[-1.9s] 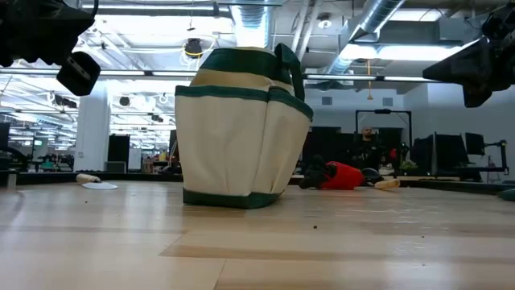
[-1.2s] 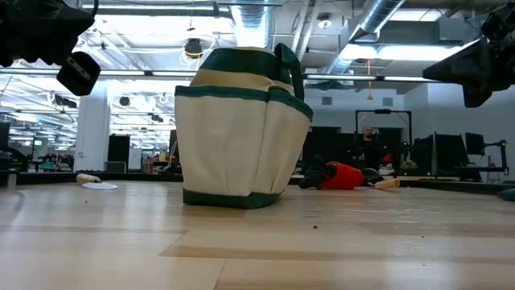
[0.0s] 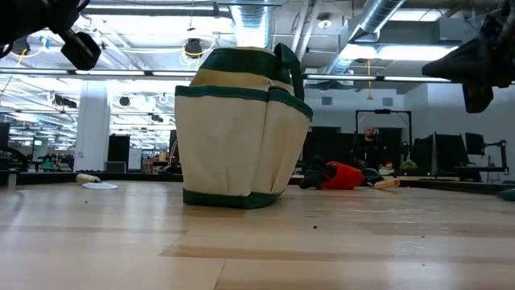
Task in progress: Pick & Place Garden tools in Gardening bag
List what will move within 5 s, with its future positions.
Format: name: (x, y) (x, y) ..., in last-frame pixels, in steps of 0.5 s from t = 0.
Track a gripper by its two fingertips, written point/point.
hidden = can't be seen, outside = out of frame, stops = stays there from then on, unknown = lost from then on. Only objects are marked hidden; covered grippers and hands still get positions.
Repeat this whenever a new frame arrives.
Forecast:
red and black gardening gloves: (332, 175) (332, 175) (332, 175) (332, 175) (332, 175) (332, 175) (343, 164) (301, 16) (279, 21) (256, 25) (244, 32)
robot's left gripper: outside outside outside outside outside outside outside outside outside (122, 6)/outside (124, 6)/outside
robot's right gripper: (422, 70)/(422, 70) (420, 37)/(420, 37) outside outside (325, 95)/(323, 95) (328, 168)/(320, 166) (333, 180)/(332, 179) (273, 12)/(272, 15) outside outside (218, 36)/(216, 37)

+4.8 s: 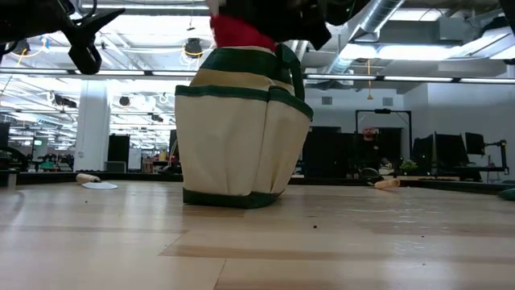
red and black gardening gloves: (243, 28) (246, 37) (250, 45) (254, 53) (258, 57) hidden hidden hidden hidden hidden hidden
robot's left gripper: (125, 10)/outside (122, 1)/outside outside outside outside outside outside outside (123, 2)/outside (127, 24)/outside (127, 31)/(122, 6)
robot's right gripper: (219, 15)/(215, 17) (216, 19)/(217, 21) (227, 48)/(231, 52) (234, 69)/(239, 73) (233, 62)/(250, 73) (240, 37)/(266, 60) (351, 46)/(372, 53) (387, 108)/(405, 102) (382, 149)/(394, 146) (353, 120)/(365, 135) (312, 103)/(317, 122)

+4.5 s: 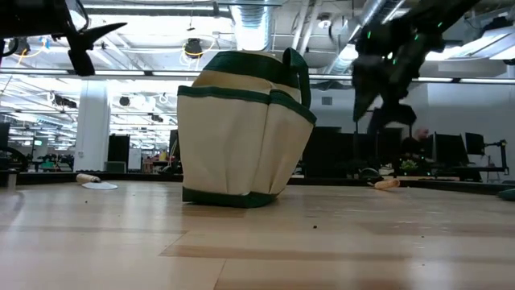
cream and green canvas bag: (244, 130) (233, 129) (221, 127) (218, 127) stops
wooden-handled trowel: (379, 185) (379, 185) (379, 185) (379, 185) (379, 185) (379, 185) (379, 185) (379, 185) (378, 183) (377, 181) (292, 96)
robot's left gripper: (127, 24)/outside (127, 31)/(122, 6) (128, 30)/(123, 5) (131, 33)/(126, 7) stops
robot's right gripper: (353, 120)/(365, 135) (312, 103)/(317, 122) (263, 110)/(274, 127) (283, 83)/(290, 100) (358, 132)/(369, 131) (381, 142)/(379, 139) (378, 144)/(393, 143) (374, 173)/(391, 171) (376, 189)/(390, 187) (367, 183)/(370, 183) (285, 92)/(286, 93)

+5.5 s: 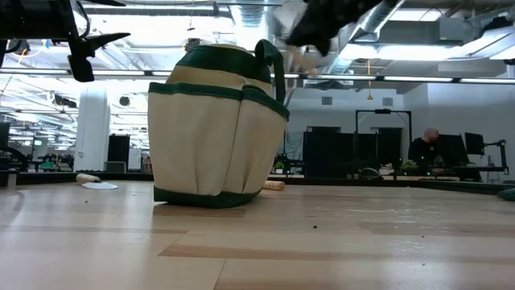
wooden-handled trowel: (294, 42) (312, 28) (323, 28) (310, 44) (304, 23) (291, 8) (288, 5) (288, 6) (286, 2) (282, 1) (279, 0)
robot's left gripper: (130, 34)/(126, 8) (130, 26)/(124, 1) (130, 26)/(124, 1) (129, 26)/outside outside outside outside (255, 19)/outside (248, 10)/outside (256, 37)/(250, 5) (258, 14)/outside
robot's right gripper: (288, 44)/(288, 47) (349, 10)/(348, 18) (318, 26)/(320, 34) (287, 56)/(289, 63) (291, 22)/(293, 29) outside outside outside outside outside outside

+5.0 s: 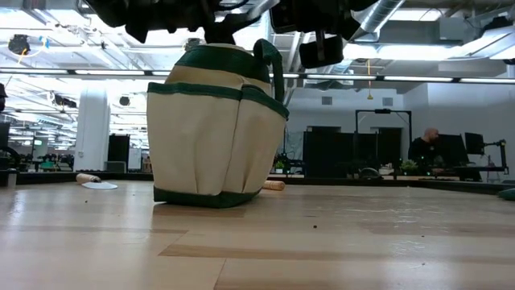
robot's left gripper: (258, 14)/outside (257, 10)/outside (256, 4)/outside outside outside outside outside outside stops

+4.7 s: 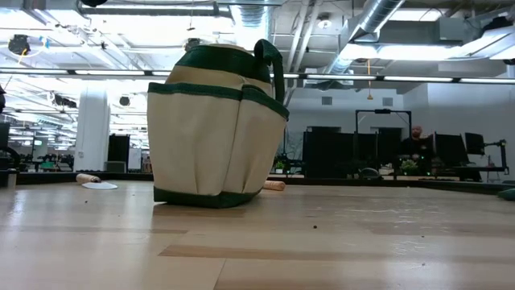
wooden-handled trowel: hidden hidden hidden hidden hidden (276, 26) (259, 53) hidden hidden hidden hidden
robot's right gripper: outside outside outside outside outside/(298, 3) (255, 45)/(258, 49) (248, 60)/(251, 65) (243, 83)/(246, 87) (240, 101)/(244, 104) (237, 96)/(249, 104) (259, 53)/(271, 66)

